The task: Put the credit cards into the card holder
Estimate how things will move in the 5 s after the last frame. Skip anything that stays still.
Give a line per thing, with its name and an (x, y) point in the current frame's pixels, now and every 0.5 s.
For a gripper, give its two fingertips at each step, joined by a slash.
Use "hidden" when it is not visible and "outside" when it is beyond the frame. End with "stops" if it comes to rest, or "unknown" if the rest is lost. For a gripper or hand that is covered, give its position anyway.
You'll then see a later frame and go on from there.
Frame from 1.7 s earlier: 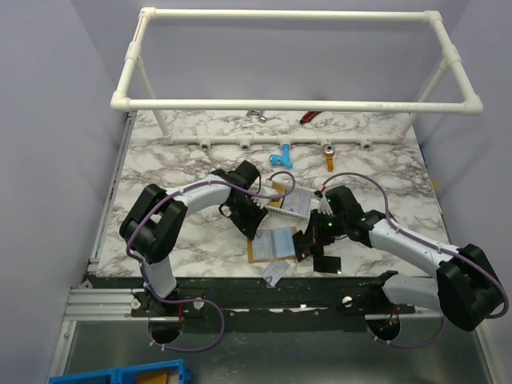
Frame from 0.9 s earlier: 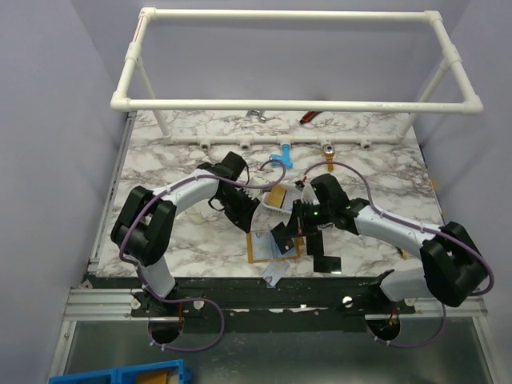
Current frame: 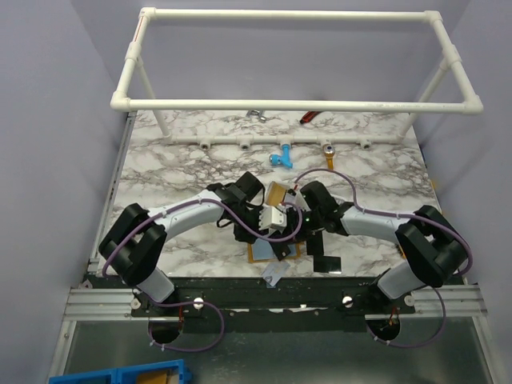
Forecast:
robot's right gripper: (279, 243)/(279, 243) (284, 247)/(284, 247) (281, 246)/(281, 246) (277, 239)/(277, 239) (275, 235)/(275, 235) (274, 233)/(274, 233) (274, 232)/(276, 233) (278, 228)/(286, 230) (271, 236)/(276, 236) (276, 237)/(276, 237) (269, 238)/(270, 238)

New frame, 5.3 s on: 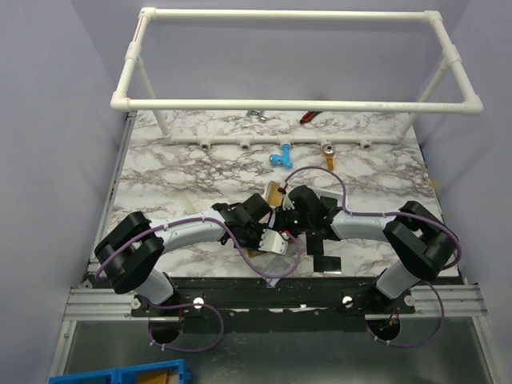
robot's left gripper: (253, 239)/(251, 246) (251, 239)/(249, 246) (251, 239)/(249, 246) (247, 237)/(245, 245) (251, 211)/(252, 222) (262, 213)/(264, 222) (260, 192)/(264, 198) (270, 237)/(270, 246) (261, 182)/(264, 190) (249, 178)/(254, 184) (254, 182)/(258, 188)
robot's right gripper: (268, 238)/(270, 237) (274, 237)/(274, 237) (266, 234)/(266, 234) (271, 230)/(275, 230) (297, 197)/(309, 198) (301, 214)/(312, 216) (286, 202)/(298, 204) (293, 221)/(303, 223) (271, 187)/(286, 189) (269, 191)/(287, 194) (290, 191)/(310, 195)

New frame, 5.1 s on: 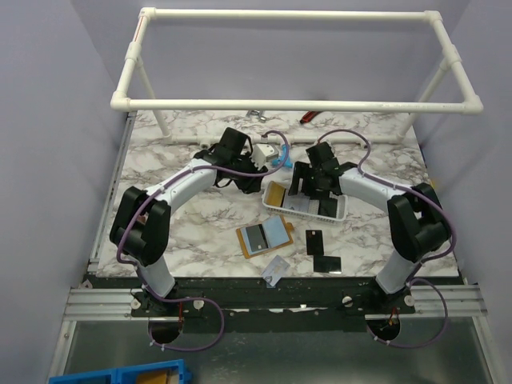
white plastic tray: (305, 201) (305, 201) (305, 201) (305, 201) (305, 201) (305, 201) (301, 204) (301, 204) (301, 204) (301, 203) (294, 201)
silver credit card: (297, 201) (297, 201) (297, 201) (297, 201) (297, 201) (297, 201) (293, 203) (292, 203) (292, 203) (291, 203) (285, 199)
gold credit card: (275, 194) (275, 194) (275, 194) (275, 194) (275, 196) (275, 196) (272, 197) (272, 197) (271, 197) (271, 196) (265, 193)
black credit card: (328, 206) (328, 206) (328, 206) (327, 207) (327, 207) (327, 207) (325, 212) (325, 212) (324, 212) (324, 211) (318, 208)
robot's left gripper: (255, 183)/(259, 189) (257, 183)/(261, 189) (258, 185)/(262, 191) (259, 187)/(263, 193) (264, 189)/(267, 195) (287, 183)/(289, 190) (288, 189)/(289, 196) (283, 193)/(284, 199) stops
robot's right gripper: (291, 193)/(311, 197) (291, 197)/(310, 200) (300, 197)/(309, 198) (306, 202)/(306, 202) (312, 198)/(319, 202) (302, 199)/(307, 203) (303, 203)/(304, 205) (296, 200)/(298, 202) (301, 198)/(301, 198) (299, 198)/(306, 204) (291, 197)/(296, 202)

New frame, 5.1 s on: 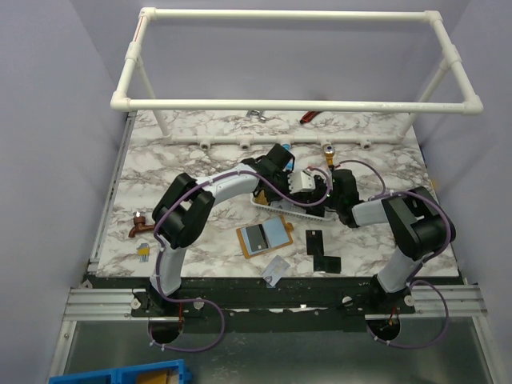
robot's left gripper: (279, 194)/(280, 199) (265, 173)/(267, 178) (248, 179)/(250, 184) (251, 186)/(252, 191) (252, 186)/(253, 191) (250, 185)/(251, 191) (241, 183)/(243, 189) stops
robot's right gripper: (289, 197)/(294, 202) (289, 197)/(293, 202) (287, 196)/(292, 200) (284, 193)/(288, 198) (279, 195)/(283, 199) (279, 196)/(281, 197) (282, 197)/(283, 197) (284, 197)/(285, 197) stops

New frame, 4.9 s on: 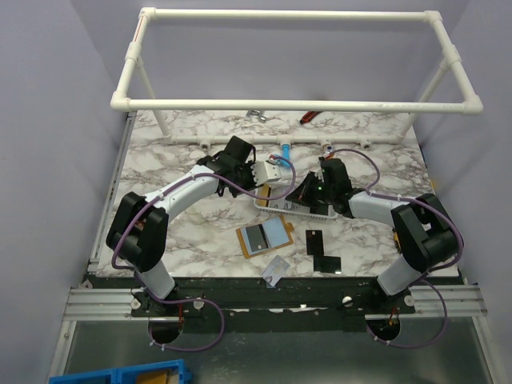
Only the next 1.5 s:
robot's left gripper: (244, 185)/(246, 190) (246, 181)/(248, 187) (264, 188)/(266, 195) (273, 196)/(274, 202)
robot's right gripper: (287, 198)/(287, 198) (296, 193)/(296, 193) (295, 195)/(295, 195) (285, 201)/(285, 201)

